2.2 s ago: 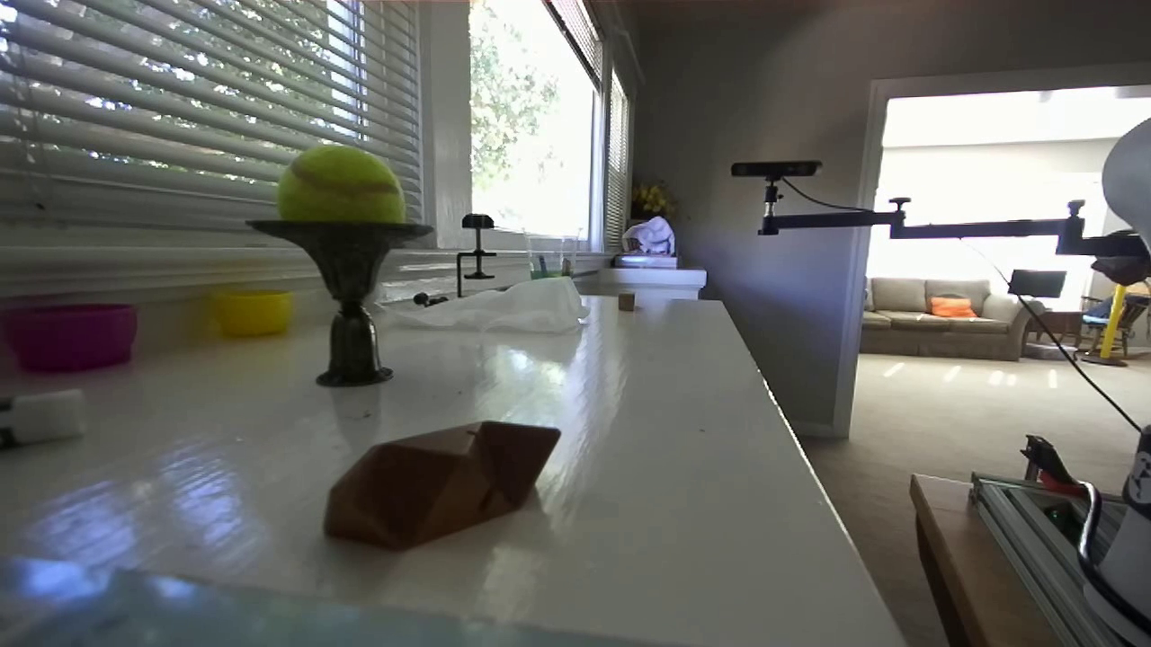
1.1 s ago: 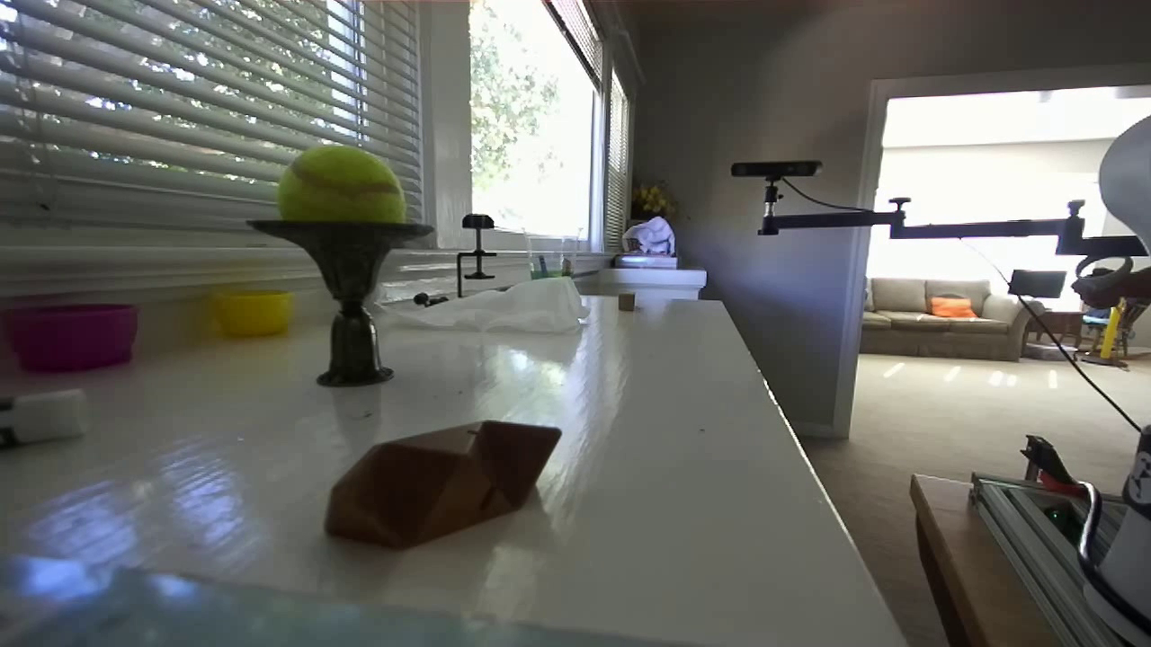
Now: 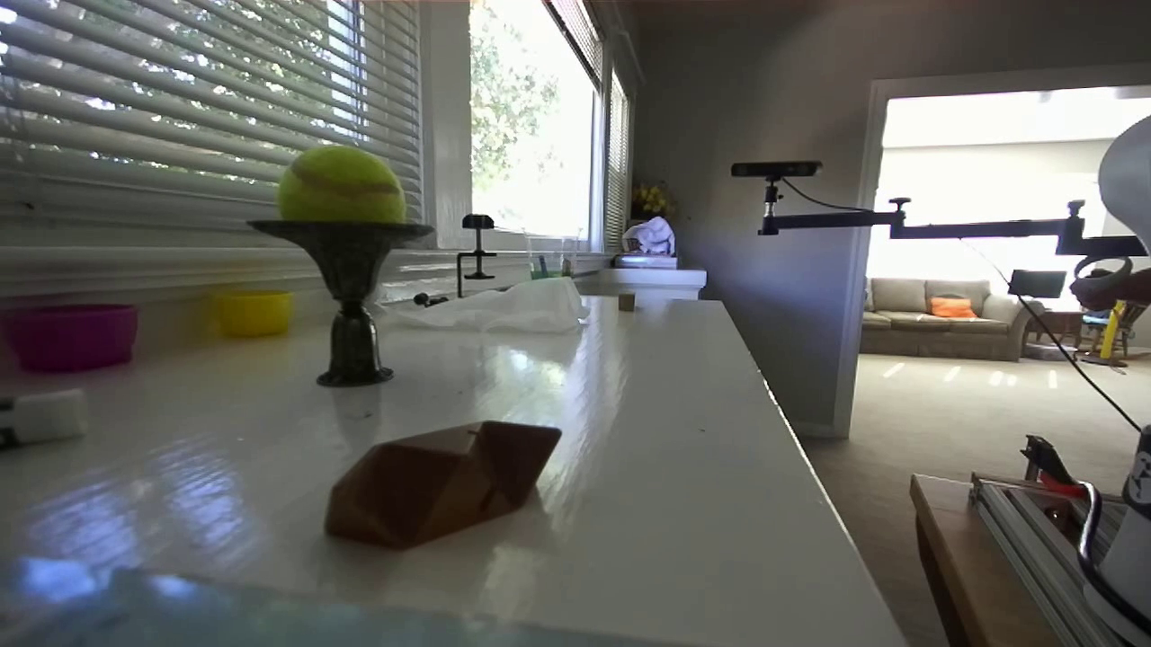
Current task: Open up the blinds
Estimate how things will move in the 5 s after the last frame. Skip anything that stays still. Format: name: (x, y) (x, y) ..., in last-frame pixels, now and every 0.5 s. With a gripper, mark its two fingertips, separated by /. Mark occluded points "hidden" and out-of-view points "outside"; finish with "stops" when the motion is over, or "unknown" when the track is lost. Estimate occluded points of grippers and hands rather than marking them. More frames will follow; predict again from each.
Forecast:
white window blinds: (212, 101) (212, 101) (212, 101) (212, 101) (212, 101) (212, 101) (210, 97) (229, 75) (314, 42) (364, 27) (373, 24)

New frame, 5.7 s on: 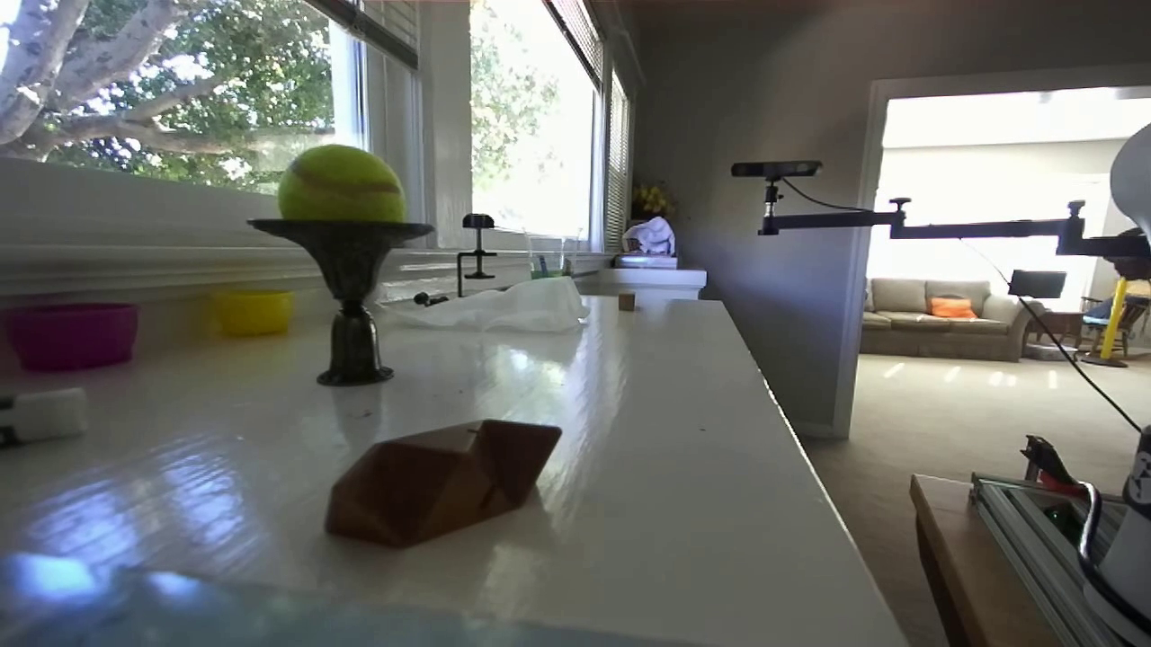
white pull cord with tassels: hidden hidden (11, 370) (60, 413) (82, 403) (47, 335) (28, 203) (9, 72) hidden hidden hidden
robot gripper: outside outside (0, 248)/(0, 234) (35, 315)/(6, 300) (47, 306)/(16, 293) (35, 244)/(3, 230) (25, 191)/(2, 178) (15, 138)/(0, 126) outside outside outside

